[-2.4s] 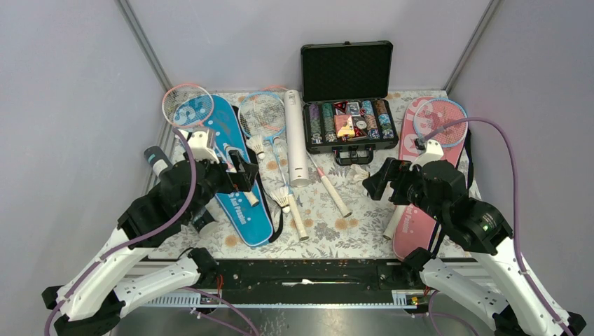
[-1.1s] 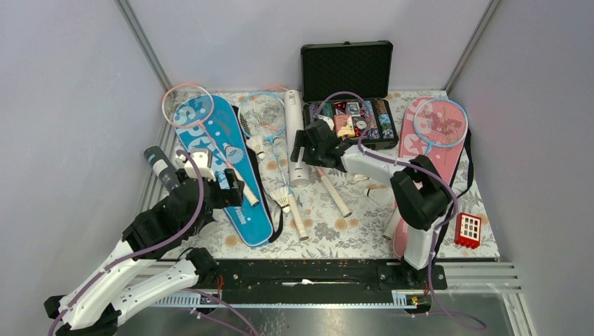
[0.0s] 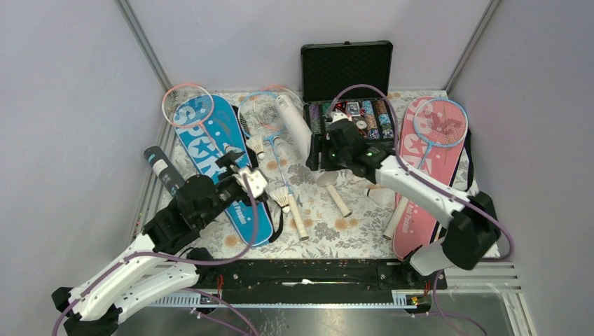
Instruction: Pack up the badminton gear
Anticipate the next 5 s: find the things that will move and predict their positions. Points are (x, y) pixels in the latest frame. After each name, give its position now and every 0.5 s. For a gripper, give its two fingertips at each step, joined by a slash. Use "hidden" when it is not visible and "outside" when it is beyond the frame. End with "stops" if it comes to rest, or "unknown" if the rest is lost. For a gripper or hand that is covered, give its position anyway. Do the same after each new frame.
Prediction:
white shuttlecock tube: (305, 139) (305, 168) (306, 181) (305, 188) (288, 184) (274, 175) (258, 166) (252, 178) (259, 199) (262, 206) (265, 201)
white shuttlecock: (379, 195) (379, 195) (379, 195) (379, 195) (379, 195) (379, 195) (379, 195) (379, 195) (384, 192) (382, 164) (364, 167)
robot's left gripper: (246, 151)/(265, 178) (288, 145)/(290, 176) (301, 163)/(294, 194) (303, 170)/(296, 195) (284, 176)/(286, 196) (265, 179)/(273, 197) (241, 162)/(256, 175) (243, 173)/(258, 188) (261, 191)/(269, 210) (264, 197)/(269, 217) (259, 182)/(266, 201)
robot's right gripper: (308, 164)/(325, 162) (325, 191)/(340, 186) (328, 203)/(342, 197) (326, 208)/(337, 201) (331, 173)/(349, 168) (341, 162)/(353, 160) (362, 191)/(374, 195) (380, 192)/(389, 197) (380, 194)/(380, 194) (384, 166)/(384, 166) (363, 168)/(363, 168)

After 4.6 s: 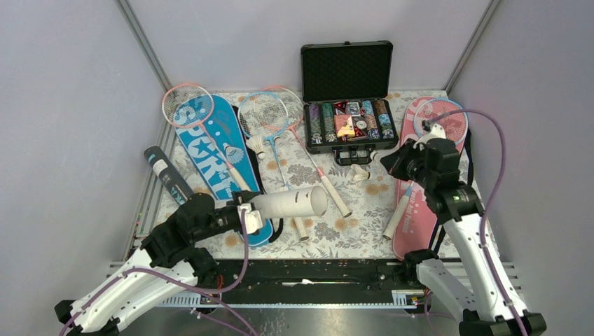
white shuttlecock tube: (262, 206) (266, 201) (270, 196) (270, 195) (266, 188) (256, 178) (225, 157) (213, 152) (216, 157) (220, 161) (237, 176)
white shuttlecock: (381, 157) (360, 170) (337, 189) hidden hidden hidden hidden hidden hidden hidden hidden
white shuttlecock: (291, 149) (291, 149) (291, 149) (291, 149) (291, 149) (291, 149) (291, 149) (291, 149) (291, 149) (291, 149) (313, 148)
robot's left gripper: (263, 194)/(268, 213) (259, 181)/(266, 200) (268, 183)/(273, 203) (272, 183)/(276, 202) (267, 180)/(274, 199) (240, 170)/(252, 185) (206, 161)/(225, 170) (202, 163)/(223, 170) (208, 167)/(228, 176) (210, 168)/(229, 177) (230, 176)/(245, 189)
robot's right gripper: (382, 159)/(382, 159) (358, 174)/(358, 174) (340, 186)/(340, 186) (323, 189)/(323, 189) (317, 179)/(321, 177) (321, 156)/(335, 157) (291, 144)/(306, 143) (284, 137)/(294, 144) (278, 134)/(285, 143) (282, 140)/(282, 140) (318, 128)/(318, 128)

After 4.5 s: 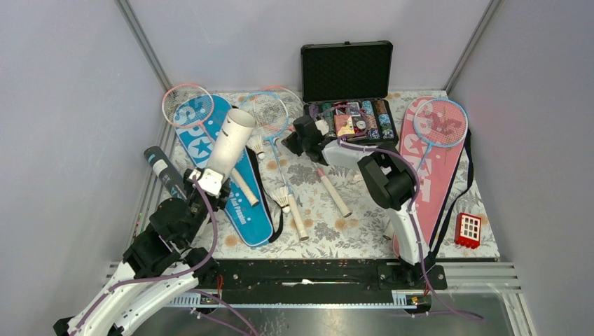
white shuttlecock tube: (220, 162) (238, 176) (254, 189) (259, 192) (259, 197) (259, 197) (260, 191) (245, 174) (210, 149) (196, 145) (191, 147)
white shuttlecock: (291, 149) (314, 148) (334, 151) (325, 173) (314, 183) (314, 184) hidden hidden hidden hidden hidden
robot's left gripper: (210, 168)/(229, 177) (232, 177)/(246, 191) (243, 186)/(252, 203) (250, 187)/(257, 206) (252, 188)/(259, 208) (257, 188)/(263, 208) (256, 185)/(263, 204) (237, 172)/(250, 186) (191, 161)/(212, 166) (180, 158)/(203, 161) (181, 162)/(203, 165)
robot's right gripper: (283, 141)/(283, 141) (321, 125)/(321, 125) (341, 156)/(341, 156) (331, 177)/(331, 177) (318, 179)/(318, 179) (315, 180)/(315, 180) (301, 173)/(301, 171) (313, 147)/(325, 142) (282, 132)/(295, 133) (246, 136)/(255, 143) (234, 139)/(240, 150)

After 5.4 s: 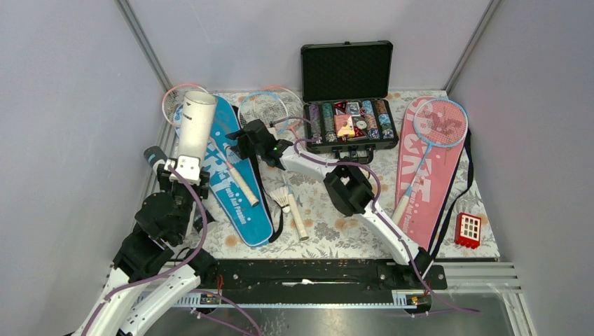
white shuttlecock tube: (192, 149) (194, 149) (197, 150) (205, 150) (211, 149) (212, 149) (215, 153) (236, 171) (253, 188) (255, 189) (258, 191)
white shuttlecock: (233, 153) (233, 153) (233, 153) (233, 153) (233, 153) (238, 151) (263, 135) (305, 122) (328, 149) (319, 160) (309, 172)
robot's left gripper: (181, 163)/(203, 166) (181, 162)/(204, 166) (184, 162)/(206, 167) (189, 160)/(210, 166) (195, 160)/(215, 166) (196, 160)/(216, 167) (198, 162)/(218, 170) (231, 174)/(244, 190) (245, 183)/(253, 202) (249, 185)/(256, 204) (253, 185)/(259, 204)
robot's right gripper: (226, 137)/(231, 147) (232, 143)/(238, 152) (238, 139)/(244, 149) (234, 139)/(239, 149) (233, 142)/(237, 150) (233, 144)/(233, 144) (266, 128)/(266, 128) (317, 112)/(317, 112) (342, 153)/(342, 153) (319, 171)/(319, 171) (315, 169)/(315, 169)

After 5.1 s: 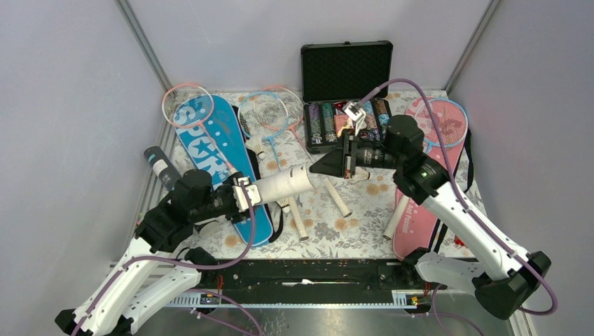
white shuttlecock tube: (258, 191) (261, 189) (252, 181) (238, 170) (237, 168) (241, 174) (256, 191) (261, 198) stops
clear plastic tube lid: (363, 228) (363, 228) (363, 228) (363, 228) (363, 228) (359, 218) (351, 176) (333, 182) (322, 190) stops
robot's left gripper: (254, 185)/(260, 205) (256, 184)/(263, 203) (238, 172)/(250, 188) (227, 164)/(242, 178) (227, 165)/(242, 179) (232, 168)/(245, 184) (251, 182)/(258, 201) (259, 186)/(264, 206) stops
robot's right gripper: (310, 168)/(310, 168) (308, 171)/(314, 167) (343, 176)/(355, 178) (361, 221)/(369, 224) (359, 226)/(365, 228) (370, 220)/(370, 220) (361, 179)/(361, 179) (340, 179)/(340, 179) (329, 186)/(329, 186) stops

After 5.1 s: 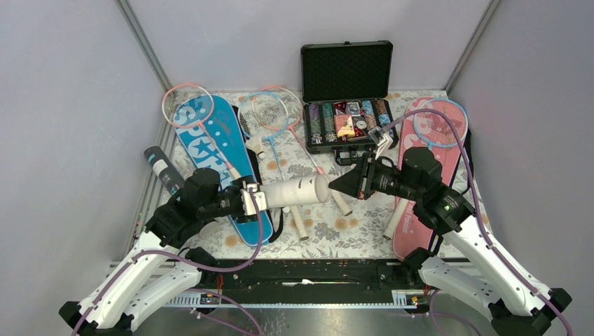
white shuttlecock tube: (265, 196) (265, 196) (266, 195) (271, 178) (279, 149) (298, 164) (305, 176) (313, 176) stops
clear plastic tube lid: (322, 187) (322, 188) (322, 184) (312, 142) (274, 81) (275, 111) (279, 129) (282, 132) stops
robot's left gripper: (262, 187)/(266, 207) (263, 188)/(266, 208) (264, 188)/(268, 209) (272, 175)/(281, 192) (286, 146)/(301, 141) (296, 171)/(310, 162) (295, 178)/(316, 165) (271, 160)/(298, 152) (180, 185)/(203, 167) (170, 202)/(190, 184) (183, 201)/(197, 187)
robot's right gripper: (329, 184)/(329, 184) (327, 185)/(329, 184) (322, 185)/(328, 183) (344, 166)/(358, 164) (363, 172)/(382, 172) (362, 175)/(384, 175) (358, 180)/(383, 184) (348, 180)/(371, 181) (333, 177)/(352, 177) (328, 179)/(346, 177) (329, 177)/(346, 173)

